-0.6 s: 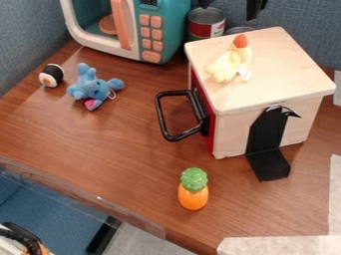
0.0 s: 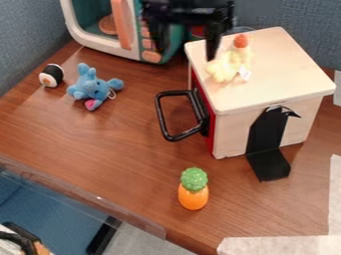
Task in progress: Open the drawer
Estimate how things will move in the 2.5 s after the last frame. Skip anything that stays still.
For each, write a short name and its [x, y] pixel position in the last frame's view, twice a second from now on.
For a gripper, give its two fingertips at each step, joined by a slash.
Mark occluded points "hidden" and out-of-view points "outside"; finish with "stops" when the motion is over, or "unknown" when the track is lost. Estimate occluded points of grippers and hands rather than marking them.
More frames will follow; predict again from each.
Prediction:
wooden drawer with red front and black handle: [236, 101] [236, 101] [236, 101] [223, 104] [184, 110] [177, 112]
black robot gripper: [163, 60]/[210, 61] [143, 99]/[186, 96] [134, 124]/[173, 118] [135, 128]/[152, 125] [100, 129]/[108, 127] [82, 127]/[95, 121]

